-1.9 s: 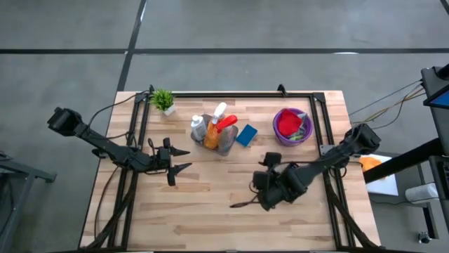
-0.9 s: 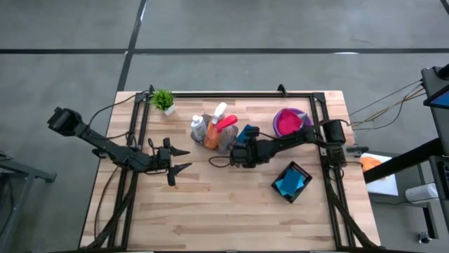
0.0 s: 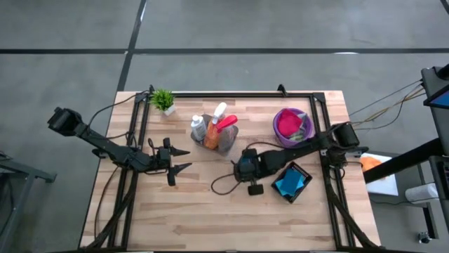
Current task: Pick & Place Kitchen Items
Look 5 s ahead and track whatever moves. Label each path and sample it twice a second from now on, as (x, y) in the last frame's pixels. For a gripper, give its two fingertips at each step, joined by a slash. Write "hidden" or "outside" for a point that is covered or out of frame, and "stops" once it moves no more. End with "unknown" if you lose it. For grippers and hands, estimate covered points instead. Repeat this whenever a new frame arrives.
blue sponge: (246, 164) (244, 163) (244, 163) (244, 166) (243, 170) (244, 173) (241, 192) stops
robot's right gripper: (246, 174)/(246, 174) (244, 183)/(244, 179) (243, 181)/(243, 168) (244, 175)/(244, 168) (245, 176)/(245, 176) (244, 182)/(244, 182) (251, 186)/(251, 186) (244, 200)/(244, 200) (243, 205)/(241, 192) (244, 203)/(241, 189) (244, 196)/(244, 196)

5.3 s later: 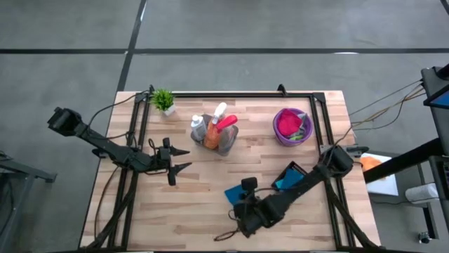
blue sponge: (236, 194) (243, 200) (262, 198) (281, 184) (287, 182) (287, 181) (286, 181) (283, 181) (265, 193) (268, 193) (282, 184)
robot's left gripper: (190, 153)/(192, 163) (190, 152)/(192, 163) (190, 152)/(192, 163) (190, 152)/(192, 163) (190, 152)/(192, 163) (190, 152)/(192, 163) (190, 152)/(192, 163) (190, 152)/(192, 163) (190, 153)/(192, 163) (186, 162)/(183, 174) (184, 160)/(182, 171)
robot's right gripper: (240, 197)/(240, 197) (245, 204)/(245, 204) (264, 205)/(264, 205) (287, 186)/(287, 186) (293, 186)/(293, 186) (295, 191)/(295, 183) (293, 197)/(294, 183) (286, 198)/(287, 183) (268, 195)/(270, 179) (272, 224)/(264, 206) (287, 196)/(285, 182)

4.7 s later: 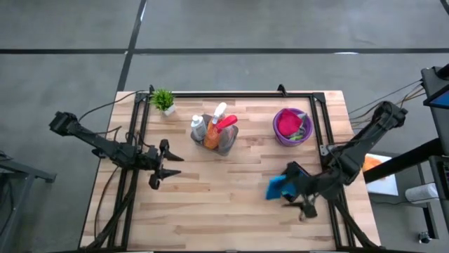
blue sponge: (276, 188) (286, 182) (288, 182) (287, 181) (286, 182) (284, 182) (284, 182) (284, 181) (284, 179) (281, 177) (265, 175)
robot's right gripper: (280, 208)/(274, 192) (289, 193)/(289, 180) (291, 193)/(292, 181) (289, 192)/(290, 180) (288, 193)/(289, 180) (285, 196)/(287, 183) (285, 197)/(288, 183) (283, 198)/(285, 183) (289, 191)/(292, 176) (284, 183)/(284, 179) (266, 179)/(267, 175)

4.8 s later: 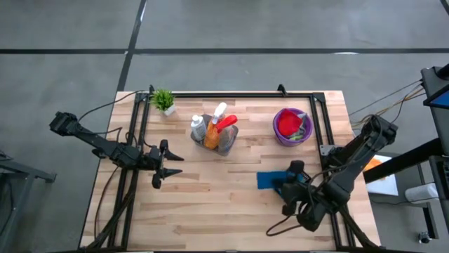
blue sponge: (270, 180) (258, 168) (246, 168) (238, 193) (238, 184) (244, 182) (246, 174) (247, 174) (248, 173) (257, 162) (270, 162)
robot's right gripper: (273, 180)/(274, 180) (258, 182)/(263, 166) (244, 177)/(246, 162) (243, 223)/(237, 207) (244, 186)/(246, 167) (253, 195)/(252, 176) (249, 193)/(249, 176) (244, 195)/(244, 179) (245, 188)/(246, 180) (254, 172)/(254, 171) (266, 170)/(266, 170)

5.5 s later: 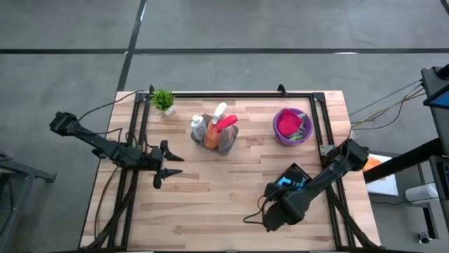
robot's left gripper: (184, 160)/(183, 171) (184, 160)/(183, 171) (184, 160)/(183, 171) (180, 167)/(176, 178) (174, 163)/(169, 175) (175, 162)/(171, 174) (176, 160)/(172, 171) (178, 150)/(176, 160) (179, 146)/(177, 156) (180, 150)/(178, 160) (180, 149)/(179, 159)
robot's right gripper: (284, 187)/(284, 187) (285, 195)/(287, 189) (273, 202)/(277, 183) (254, 210)/(255, 191) (274, 194)/(274, 175) (292, 202)/(284, 186) (298, 184)/(292, 168) (287, 163)/(286, 147) (284, 158)/(284, 143) stops

